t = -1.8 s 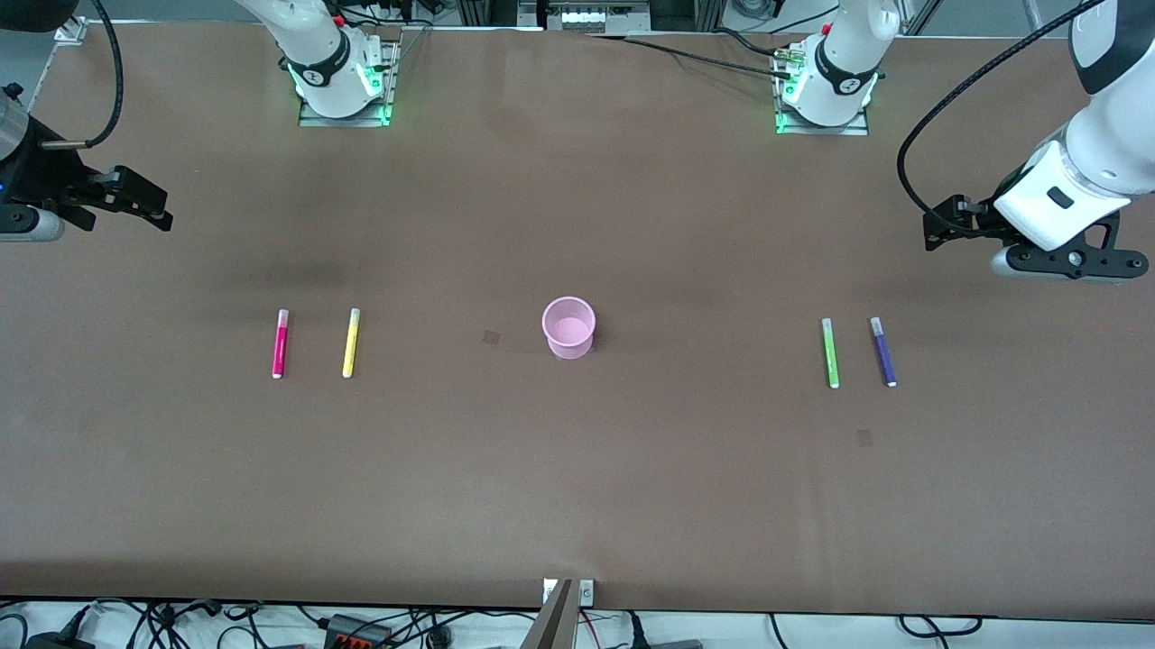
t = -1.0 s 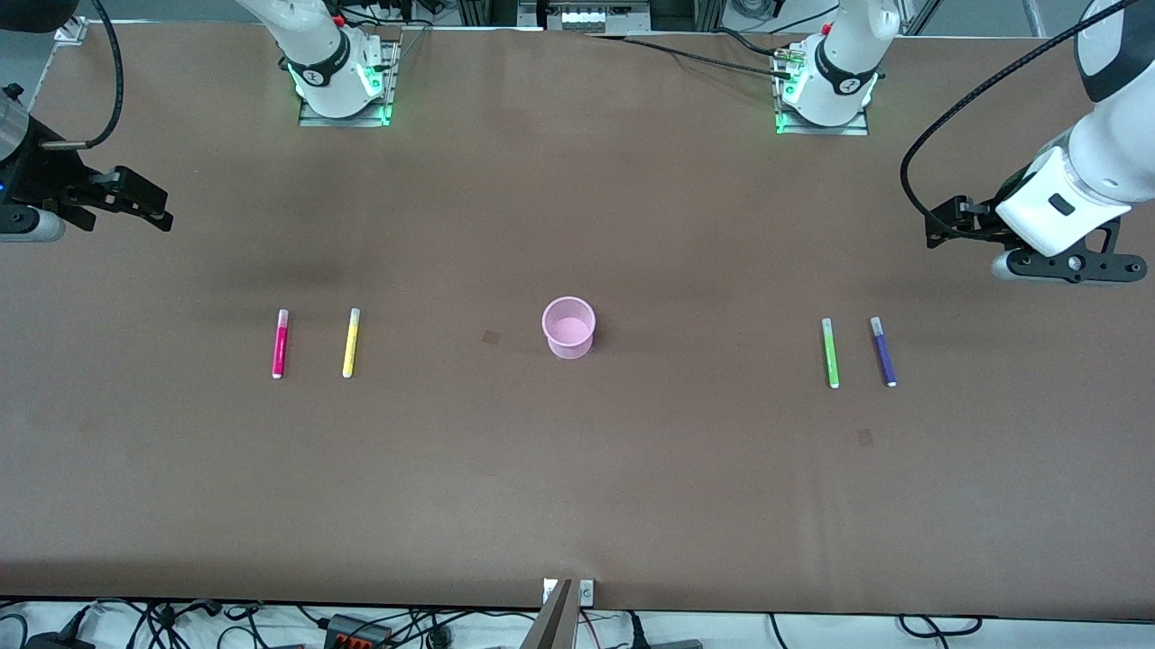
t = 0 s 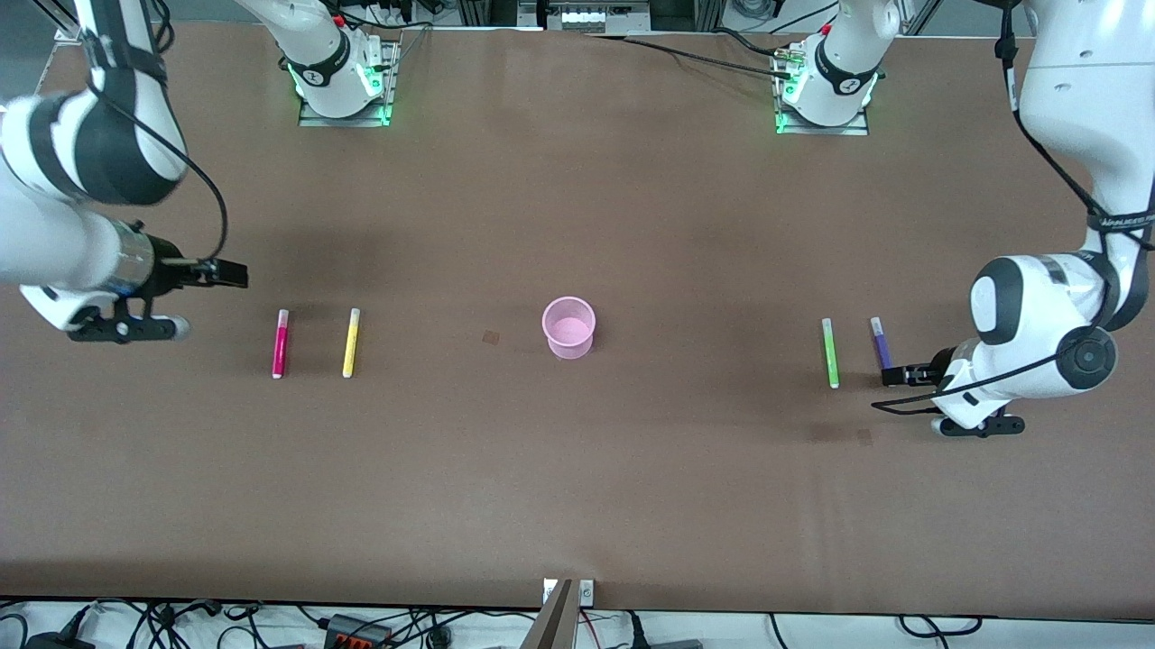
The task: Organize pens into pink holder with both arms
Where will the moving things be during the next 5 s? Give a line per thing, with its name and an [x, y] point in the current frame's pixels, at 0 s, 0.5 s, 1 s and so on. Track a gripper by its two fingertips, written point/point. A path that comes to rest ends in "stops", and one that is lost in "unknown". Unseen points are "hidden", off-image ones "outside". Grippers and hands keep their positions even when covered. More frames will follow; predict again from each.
pink pen: [280, 343] [280, 343] [280, 343] [280, 343] [280, 343] [280, 343] [278, 342] [271, 339] [263, 336] [282, 334] [363, 334]
purple pen: [883, 352] [883, 352] [883, 352] [884, 350] [889, 340] [870, 325] [800, 306] [737, 321] [674, 336] [594, 319] [560, 312]
robot's left gripper: [885, 378]/[934, 376] [866, 374]/[907, 372] [879, 372]/[893, 372] [881, 373]/[890, 372] [887, 374]/[897, 374] [869, 344]/[879, 346] [785, 326]/[794, 330] [714, 335]/[722, 343] [662, 330]/[665, 341] [568, 313]/[569, 325] [539, 305]/[539, 315]
robot's right gripper: [183, 281]/[242, 281] [215, 321]/[269, 322] [238, 341]/[286, 343] [246, 356]/[292, 358] [258, 356]/[295, 357] [264, 361]/[288, 361] [266, 361]/[287, 361] [272, 362]/[281, 362] [262, 360]/[271, 358] [275, 356]/[284, 352] [373, 356]/[381, 350]

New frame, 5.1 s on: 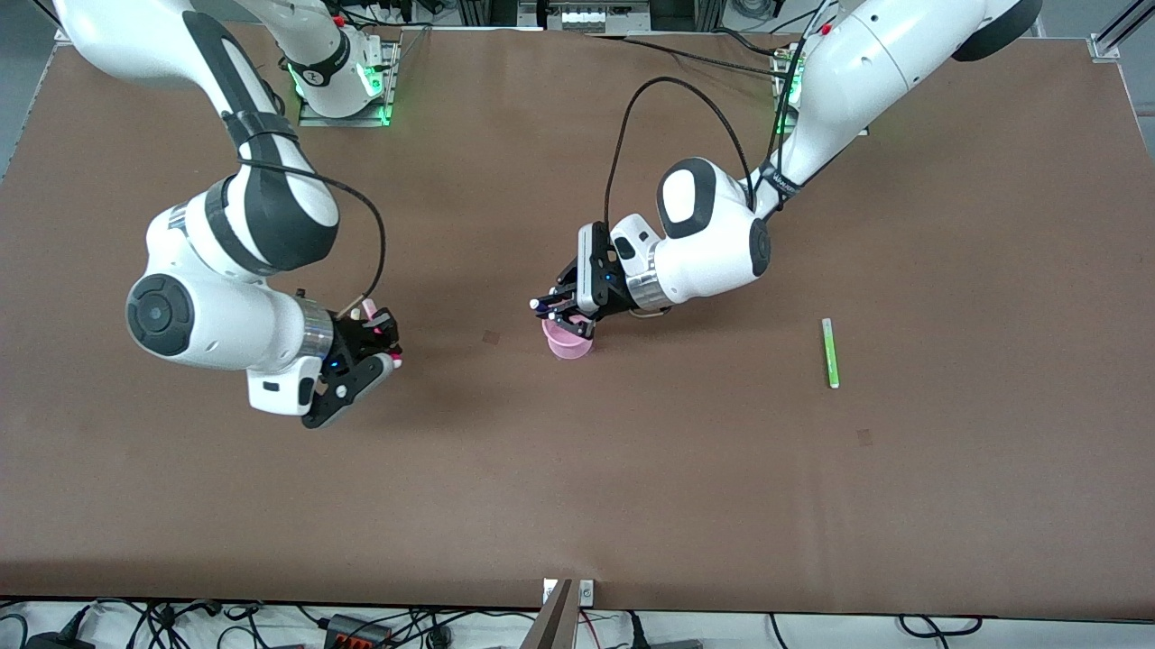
pink pen: [381, 334] [399, 340] [417, 346] [421, 349] [423, 350] [475, 335] [563, 301] [606, 294] hidden hidden hidden
robot's left gripper: [539, 305]/[539, 315] [545, 308]/[545, 317] [548, 308]/[547, 317] [552, 308]/[551, 320] [562, 292]/[557, 336] [624, 267]/[609, 320] [753, 276]/[748, 331] [871, 312]/[899, 362] [923, 292]/[987, 320] [941, 259]/[1015, 261] [924, 242]/[996, 246]
robot's right gripper: [386, 355]/[394, 349] [410, 356]/[417, 348] [427, 362]/[434, 353] [425, 364]/[432, 355] [424, 365]/[431, 356] [483, 342]/[489, 333] [578, 305]/[581, 294] [616, 302]/[618, 292] [618, 308]/[620, 298] [619, 317]/[621, 308] [614, 323]/[616, 313]

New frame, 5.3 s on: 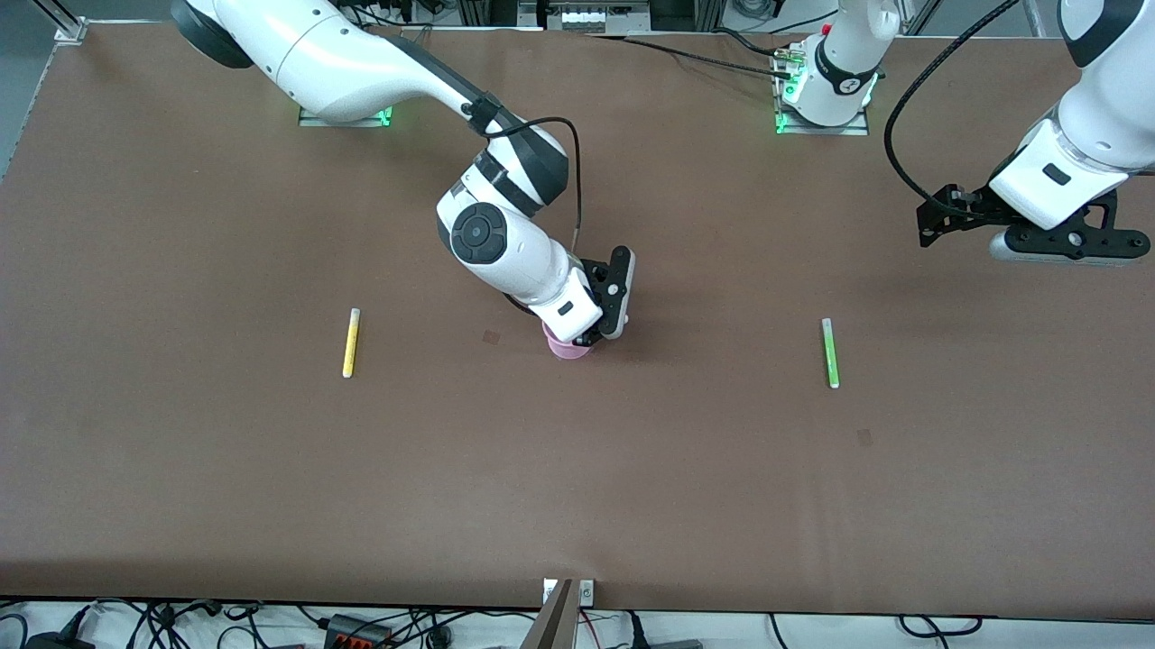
robot's right gripper: [612, 325]/[614, 315] [606, 330]/[608, 321] [607, 331]/[609, 322] [606, 331]/[608, 322] [609, 329]/[611, 320] [609, 329]/[611, 320] [607, 330]/[609, 321] [604, 333]/[606, 324] [601, 332]/[603, 322] [595, 344]/[604, 311] [594, 351]/[609, 301]

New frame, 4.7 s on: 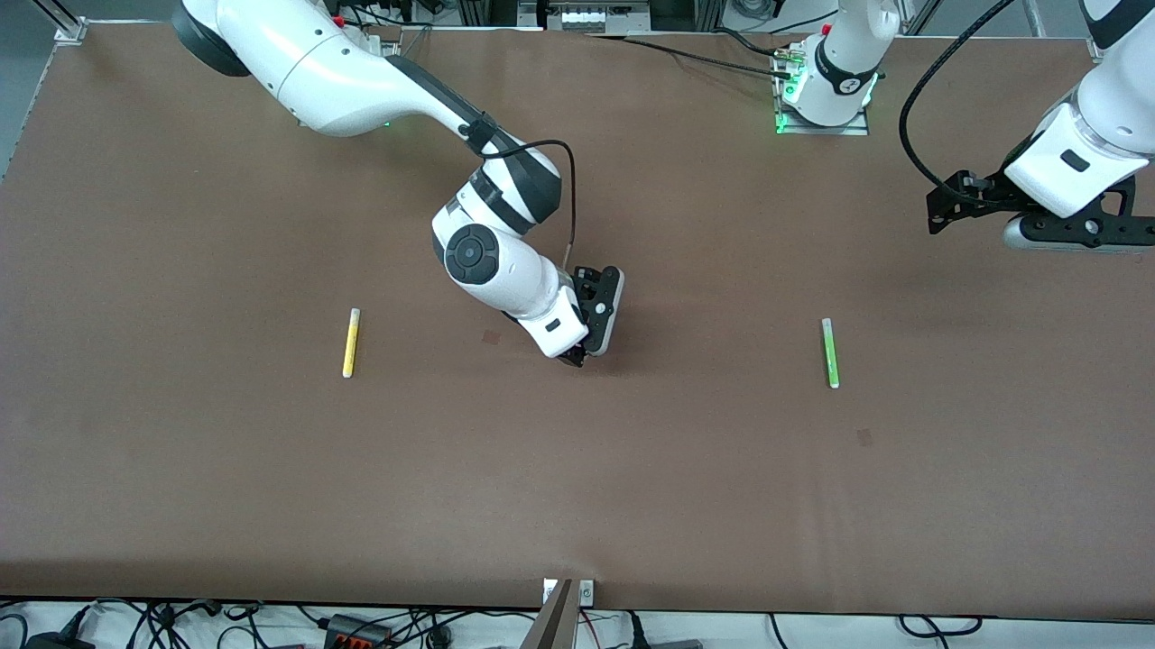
robot's right gripper: [592, 352]/[605, 304] [589, 347]/[610, 295] [464, 340]/[510, 298] [334, 322]/[390, 307] [202, 316]/[265, 314] [127, 314]/[192, 317] [72, 291]/[145, 294] [58, 261]/[133, 261] [82, 226]/[153, 226] [85, 217]/[156, 217] [88, 219]/[159, 219]

